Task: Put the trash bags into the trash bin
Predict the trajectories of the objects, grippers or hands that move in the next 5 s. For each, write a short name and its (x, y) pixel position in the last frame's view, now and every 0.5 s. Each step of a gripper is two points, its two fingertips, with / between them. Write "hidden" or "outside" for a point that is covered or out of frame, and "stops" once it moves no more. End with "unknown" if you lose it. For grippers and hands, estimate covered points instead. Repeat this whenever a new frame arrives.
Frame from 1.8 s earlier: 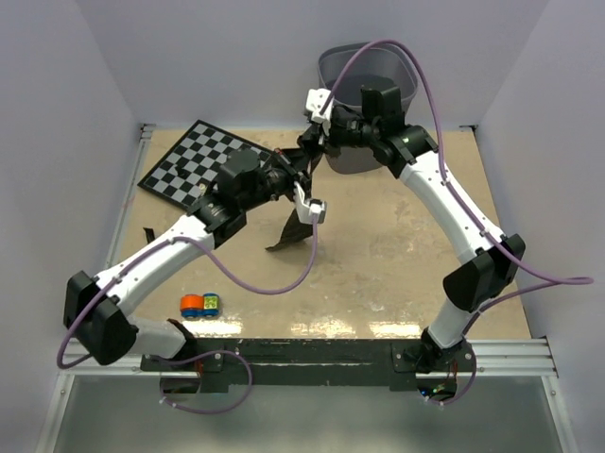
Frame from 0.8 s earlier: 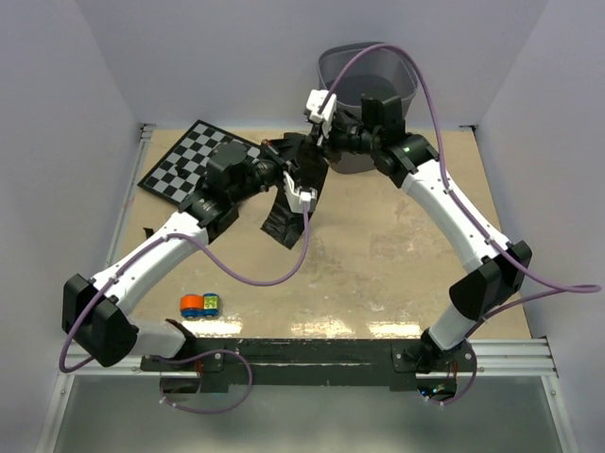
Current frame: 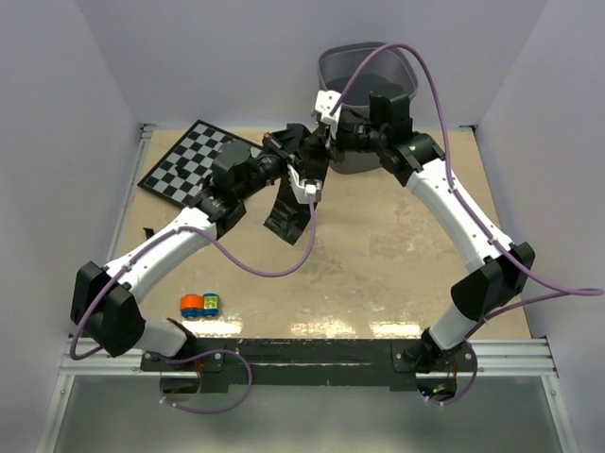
black trash bag: (297, 186) (297, 187) (298, 189) (295, 187) (288, 188) (282, 189) (284, 189) (292, 188) (296, 189) (293, 190) (304, 186)
robot's left gripper: (303, 129)/(303, 129) (304, 128)/(304, 128) (301, 131)/(301, 131) (303, 128)/(303, 128) (300, 144)/(300, 144) (299, 146)/(299, 146) (296, 149)/(296, 149) (293, 139)/(293, 139) (294, 135)/(294, 135) (296, 144)/(296, 144) (296, 154)/(296, 154)
robot's right gripper: (301, 145)/(301, 145) (303, 143)/(303, 143) (294, 155)/(294, 155) (297, 146)/(297, 146) (301, 146)/(301, 146) (303, 147)/(303, 147) (298, 140)/(298, 140) (295, 148)/(295, 148) (294, 162)/(294, 162) (303, 155)/(303, 155) (302, 148)/(302, 148)

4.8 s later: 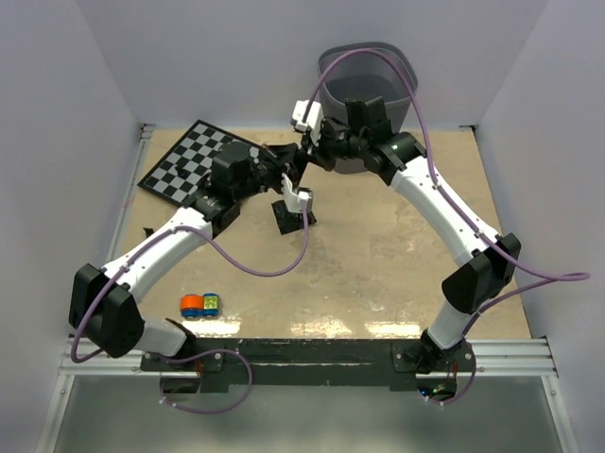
black trash bag: (294, 190) (299, 186) (296, 187) (296, 186) (296, 186) (296, 185) (296, 184) (296, 184) (301, 182) (305, 181) (307, 180)
robot's left gripper: (297, 147)/(297, 147) (297, 141)/(297, 141) (301, 145)/(301, 145) (296, 143)/(296, 143) (289, 152)/(289, 152) (289, 144)/(289, 144) (289, 143)/(289, 143) (289, 140)/(289, 140) (287, 137)/(287, 137) (244, 104)/(265, 124) (287, 142)/(291, 150)
robot's right gripper: (298, 155)/(298, 155) (295, 157)/(295, 157) (296, 145)/(296, 145) (297, 163)/(297, 163) (314, 129)/(319, 108) (316, 133)/(319, 117) (299, 150)/(298, 131) (293, 156)/(292, 138) (289, 139)/(290, 139) (315, 136)/(315, 136) (307, 140)/(307, 140)

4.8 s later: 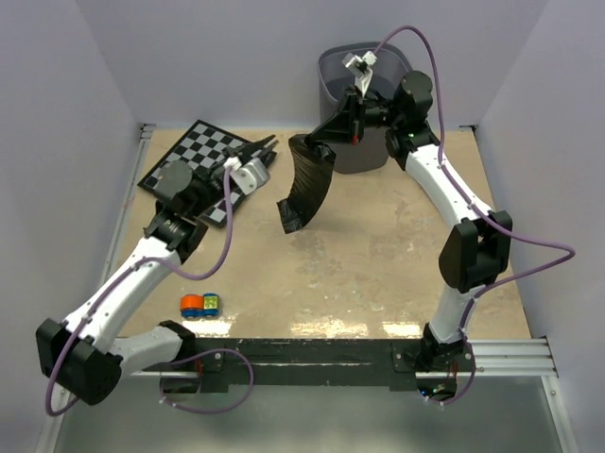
black trash bag: (307, 180) (306, 181) (306, 179) (307, 174) (306, 174) (300, 178) (297, 182) (296, 183) (296, 184) stops
robot's left gripper: (274, 136)/(276, 139) (298, 145)/(299, 147) (307, 138)/(309, 142) (306, 140)/(306, 140) (303, 144)/(303, 144) (302, 133)/(306, 141) (302, 137)/(302, 137) (302, 144)/(302, 144) (301, 144)/(301, 144) (301, 150)/(301, 150) (301, 150)/(301, 150)
robot's right gripper: (309, 138)/(309, 138) (306, 141)/(306, 141) (306, 140)/(306, 140) (308, 135)/(308, 135) (313, 125)/(313, 125) (301, 139)/(301, 139) (302, 133)/(302, 133) (313, 125)/(313, 125) (320, 121)/(327, 112) (317, 135)/(320, 119) (311, 148)/(314, 133)

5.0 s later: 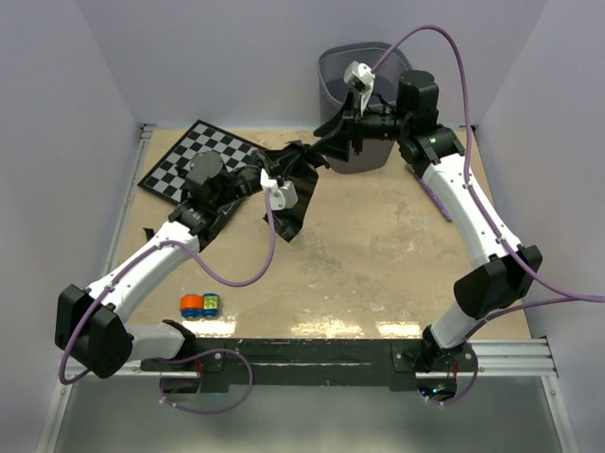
black trash bag: (295, 188) (294, 188) (294, 188) (295, 185) (296, 184) (298, 188) (300, 191) (300, 191) (303, 184) (309, 166) (314, 160)
robot's left gripper: (301, 150)/(301, 150) (301, 149)/(301, 149) (300, 147)/(300, 147) (299, 145)/(299, 145) (299, 143)/(299, 143) (301, 154)/(301, 154) (306, 165)/(306, 165) (306, 164)/(306, 164) (303, 147)/(306, 157) (298, 128)/(303, 137) (320, 120)/(328, 136)
robot's right gripper: (310, 148)/(314, 133) (309, 151)/(312, 139) (311, 144)/(311, 144) (315, 138)/(315, 138) (331, 127)/(331, 127) (335, 140)/(345, 119) (335, 158)/(337, 138) (324, 165)/(324, 148) (317, 159)/(317, 159) (333, 118)/(333, 118) (326, 121)/(326, 121)

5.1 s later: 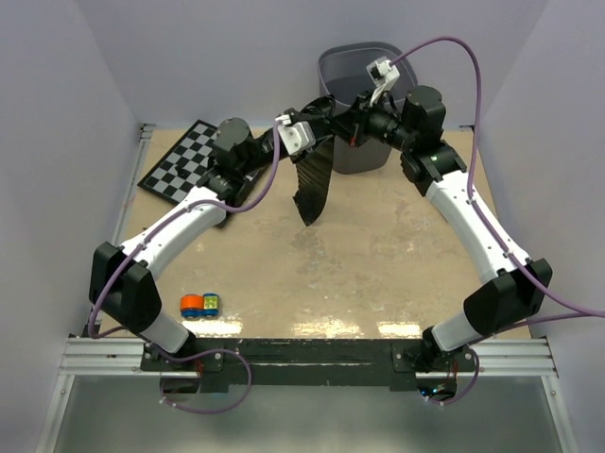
black trash bag: (316, 160) (320, 155) (324, 152) (328, 157) (331, 162) (324, 158) (317, 154) (316, 156) (315, 158) (310, 164) (308, 169)
robot's left gripper: (324, 117)/(332, 133) (323, 120)/(323, 120) (307, 136)/(307, 136) (290, 110)/(304, 125) (317, 110)/(329, 118) (314, 106)/(314, 106) (299, 98)/(299, 98) (306, 105)/(306, 105) (306, 107)/(306, 107) (309, 110)/(309, 110) (301, 107)/(301, 107)
robot's right gripper: (324, 122)/(324, 122) (328, 116)/(328, 116) (341, 120)/(341, 120) (362, 119)/(362, 119) (355, 121)/(355, 121) (360, 137)/(360, 137) (359, 126)/(374, 115) (326, 131)/(335, 114) (314, 152)/(320, 132) (310, 140)/(310, 140) (325, 136)/(331, 123)

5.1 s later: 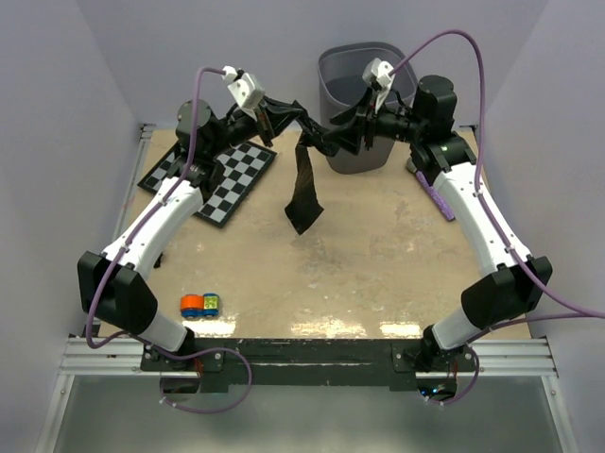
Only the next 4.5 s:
black trash bag: (308, 170) (307, 167) (306, 164) (315, 161) (319, 165) (321, 168) (324, 174) (326, 178) (328, 180) (331, 181)
robot's left gripper: (301, 108)/(301, 108) (304, 112)/(304, 112) (304, 115)/(304, 115) (296, 109)/(302, 119) (313, 116)/(318, 128) (327, 128)/(327, 128) (321, 128)/(321, 129) (338, 135)/(338, 138) (334, 138)/(334, 138) (331, 141)/(331, 141)
robot's right gripper: (323, 136)/(330, 121) (305, 140)/(310, 127) (314, 125)/(314, 125) (328, 126)/(328, 126) (327, 131)/(327, 131) (327, 131)/(327, 131) (330, 137)/(330, 136) (330, 143)/(330, 141) (331, 148)/(331, 148) (335, 149)/(335, 149)

